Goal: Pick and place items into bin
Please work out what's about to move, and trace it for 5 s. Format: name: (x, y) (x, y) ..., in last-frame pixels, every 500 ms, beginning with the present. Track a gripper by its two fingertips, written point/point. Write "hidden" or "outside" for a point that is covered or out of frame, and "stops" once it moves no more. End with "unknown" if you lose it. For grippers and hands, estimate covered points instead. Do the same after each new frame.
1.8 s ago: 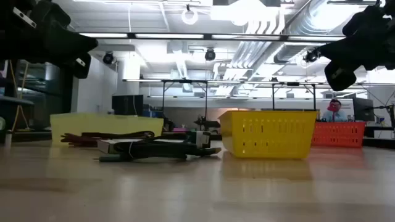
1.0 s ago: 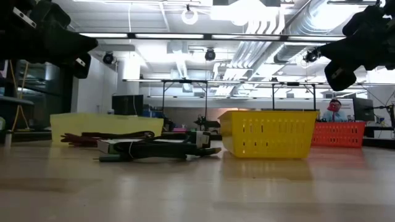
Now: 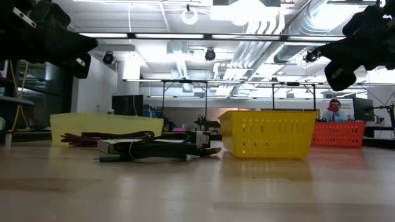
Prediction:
robot's left gripper: (95, 42)/(95, 42) (95, 42)/(95, 42) (95, 42)/(95, 42) (97, 43)/(97, 43) (103, 52)/(103, 52) (107, 52)/(107, 52) (115, 12)/(115, 12) outside outside outside (125, 0)/(125, 0)
robot's right gripper: (320, 51)/(320, 51) (320, 51)/(320, 51) (320, 50)/(320, 51) (320, 51)/(320, 51) (317, 50)/(317, 51) (306, 45)/(306, 46) (287, 31)/(286, 34) (240, 23)/(241, 26) (229, 67)/(233, 70) (232, 104)/(242, 105) (236, 120)/(251, 119)

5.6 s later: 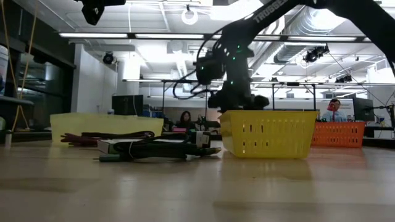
flat box with orange face: hidden hidden hidden (239, 119) (251, 99) (288, 93) (325, 105) (332, 111) (329, 114) (328, 127) (328, 139)
robot's left gripper: (125, 1)/(125, 1) (125, 1)/(125, 1) (125, 1)/(125, 1) (124, 2)/(124, 2) (124, 2)/(124, 2) (126, 5)/(126, 5) (132, 9)/(132, 9) (133, 6)/(133, 6) (133, 6)/(133, 6) (133, 6)/(133, 6) (127, 20)/(127, 20)
robot's right gripper: (238, 137)/(251, 135) (247, 155)/(252, 154) (243, 150)/(243, 150) (221, 107)/(221, 107) (239, 89)/(239, 89) (279, 86)/(279, 86) (320, 99)/(320, 99) (322, 106)/(322, 106) (321, 107)/(321, 107) (320, 107)/(320, 106) (274, 86)/(276, 88)

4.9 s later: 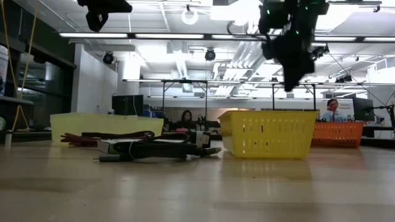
flat green and white box: (127, 146) (127, 146) (127, 146) (127, 146) (134, 147) (140, 147) (146, 126) (163, 84) (183, 47) (188, 41) (192, 37)
robot's left gripper: (131, 10)/(131, 10) (123, 60)/(124, 60) (123, 91)/(126, 84) (115, 122)/(119, 117) (114, 146)/(119, 144) (117, 157)/(117, 157) (117, 127)/(117, 127) (145, 71)/(145, 71) (162, 47)/(162, 47) (166, 44)/(166, 44) (170, 41)/(170, 41)
robot's right gripper: (285, 91)/(287, 93) (258, 81)/(261, 83) (266, 85)/(269, 87) (266, 84)/(269, 86) (266, 84)/(269, 86) (265, 84)/(268, 86) (265, 84)/(268, 86) (255, 75)/(258, 79) (226, 37)/(230, 48) (215, 13)/(220, 37) (207, 14)/(212, 38)

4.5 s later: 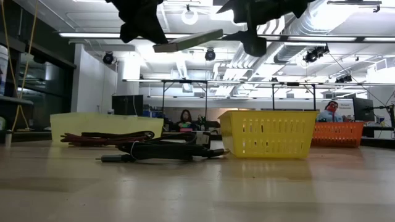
flat green and white box: (188, 41) (192, 37) (192, 38) (194, 40) (235, 66) (290, 69) (315, 79) (318, 97) (318, 97) (320, 97) (321, 100)
robot's left gripper: (166, 44)/(166, 44) (170, 41)/(170, 41) stops
robot's right gripper: (215, 13)/(220, 37) (207, 14)/(212, 38) (203, 21)/(205, 33) (205, 25)/(205, 26) (236, 62)/(237, 63) (300, 54)/(301, 54) (320, 64)/(321, 64) (326, 82)/(327, 83) (326, 82)/(329, 84) (325, 82)/(330, 84) (324, 86)/(329, 88)

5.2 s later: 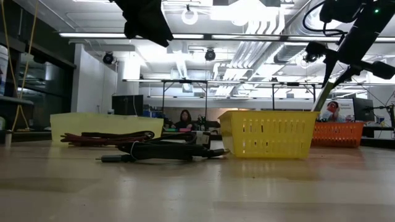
flat green and white box: (320, 102) (326, 125) (328, 134) stops
robot's left gripper: (168, 45)/(172, 40) (168, 45)/(172, 40) (167, 45)/(171, 40) (161, 63)/(162, 59) (143, 72)/(144, 69) (142, 67)/(144, 62) (127, 47)/(129, 41) (125, 38)/(128, 31) (126, 37)/(129, 31) (129, 35)/(131, 28) (129, 35)/(131, 28)
robot's right gripper: (323, 88)/(328, 90) (319, 87)/(328, 91) (303, 80)/(314, 87) (266, 60)/(272, 70) (240, 76)/(246, 86) (203, 87)/(210, 93) (186, 95)/(195, 100) (180, 114)/(196, 120) (183, 124)/(199, 128) (181, 126)/(197, 132) (189, 131)/(202, 135)

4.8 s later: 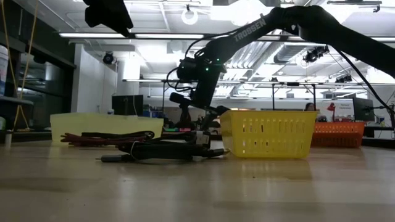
small black box: (197, 138) (200, 138) (201, 138) (201, 138) (201, 138) (201, 138) (201, 138) (201, 138) (202, 138) (215, 117) (228, 93)
robot's right gripper: (183, 128)/(198, 133) (191, 131)/(200, 134) (192, 132)/(202, 135) (191, 132)/(200, 134) (197, 120)/(206, 123) (196, 117)/(205, 120) (189, 121)/(207, 127) (193, 132)/(209, 136) (197, 135)/(206, 137) (201, 126)/(210, 128) (223, 93)/(230, 95)

